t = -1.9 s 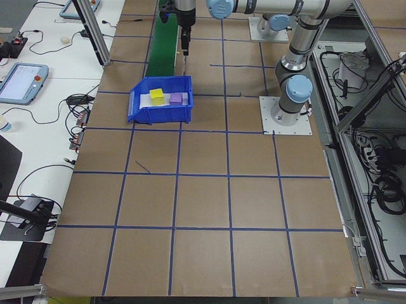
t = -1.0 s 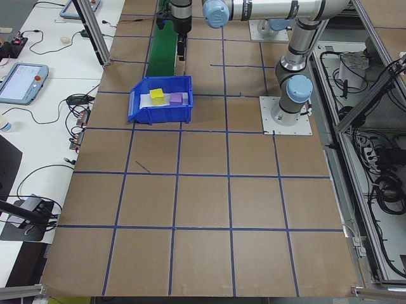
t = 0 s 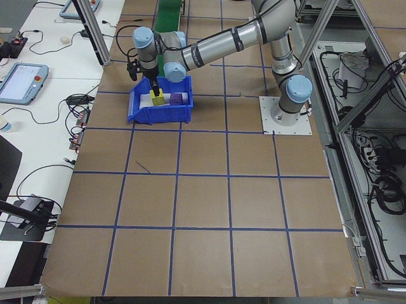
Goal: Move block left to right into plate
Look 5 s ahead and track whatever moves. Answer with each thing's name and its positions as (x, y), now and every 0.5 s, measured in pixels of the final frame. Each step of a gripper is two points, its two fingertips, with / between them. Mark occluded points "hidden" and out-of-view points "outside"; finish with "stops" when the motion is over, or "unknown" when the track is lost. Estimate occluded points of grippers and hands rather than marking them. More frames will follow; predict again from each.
yellow block: (157, 97) (157, 97) (156, 94) (154, 87) (154, 79) (158, 68) (160, 66) (160, 66) (162, 66) (162, 63) (163, 60)
right gripper: (157, 97)/(157, 91) (158, 100)/(158, 94) (159, 99)/(158, 93) (157, 91)/(156, 84) (156, 82)/(155, 76) (158, 71)/(158, 65) (159, 69)/(159, 62) (159, 69)/(159, 63) (160, 72)/(160, 64) (159, 70)/(159, 63) (157, 69)/(158, 62)

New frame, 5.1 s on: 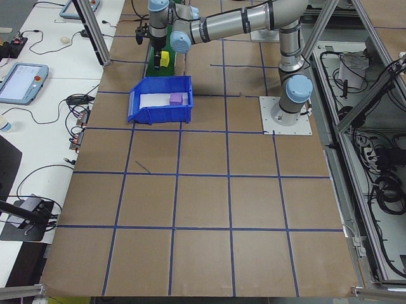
yellow block: (163, 59) hidden (164, 48) hidden hidden hidden (166, 41) hidden hidden hidden hidden
purple block: (176, 99) (176, 99) (176, 99) (173, 98) (168, 94) (164, 80) (163, 70) (163, 66) (163, 61) (160, 62) (158, 64)
right gripper: (157, 69)/(157, 61) (166, 91)/(166, 83) (171, 103)/(172, 95) (170, 103)/(171, 95) (166, 98)/(166, 91) (163, 84)/(163, 77) (162, 74)/(162, 67) (162, 69)/(162, 62) (162, 64)/(162, 58) (161, 62)/(161, 55) (161, 60)/(162, 53)
left gripper: outside (166, 13)/(166, 8) (163, 19)/(163, 14) (161, 25)/(163, 20) (162, 28)/(166, 22) (163, 34)/(166, 28) (164, 37)/(166, 31) outside outside outside outside

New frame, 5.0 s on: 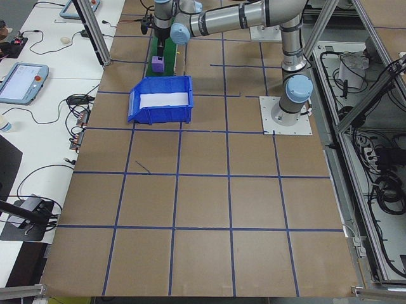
purple block: (158, 64) (159, 61) (159, 56) (160, 52) (160, 49) (161, 45) (162, 41) (162, 38) (163, 34) (163, 31) (164, 27)
right gripper: (160, 60)/(160, 53) (174, 60)/(174, 53) (186, 57)/(186, 51) (198, 54)/(198, 48) (194, 52)/(194, 46) stops

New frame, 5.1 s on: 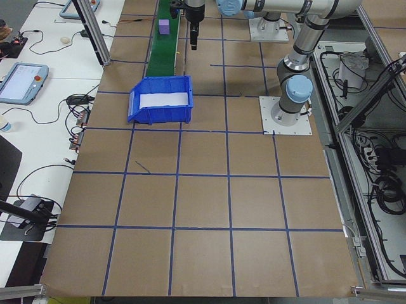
purple block: (164, 27) (164, 24) (165, 21) (166, 17) (166, 15) (166, 12) (167, 8) (167, 6) (168, 4) (168, 2) (169, 0)

